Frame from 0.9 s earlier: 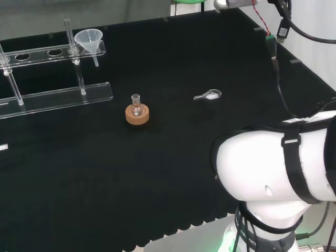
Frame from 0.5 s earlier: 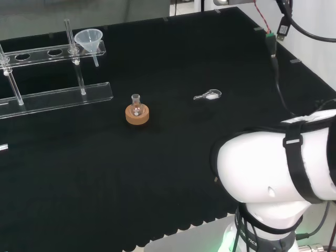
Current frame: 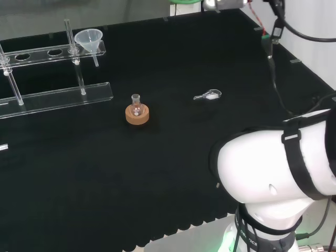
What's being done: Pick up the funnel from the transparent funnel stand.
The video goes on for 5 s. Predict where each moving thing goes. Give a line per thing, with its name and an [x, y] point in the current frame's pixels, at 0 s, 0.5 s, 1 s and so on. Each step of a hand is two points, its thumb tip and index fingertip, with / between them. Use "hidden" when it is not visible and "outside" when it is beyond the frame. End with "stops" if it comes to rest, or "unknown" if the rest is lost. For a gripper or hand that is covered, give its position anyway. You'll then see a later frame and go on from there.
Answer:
white robot hand: outside outside outside [61, 13]/[90, 3] [46, 18]/[74, 2] [47, 22]/[70, 2] [52, 30]/[73, 8] [60, 42]/[79, 21] [69, 46]/[86, 23] [72, 53]/[87, 27] [76, 54]/[89, 30]

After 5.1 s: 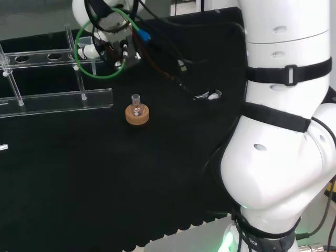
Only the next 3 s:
translucent plastic funnel: [90, 50] [93, 54] [92, 40] [97, 50] hidden hidden [131, 1]
white robot hand: [77, 54]/[89, 30] [81, 58]/[93, 29] [82, 51]/[92, 19] [85, 62]/[97, 29] outside outside [112, 3]/[129, 0]

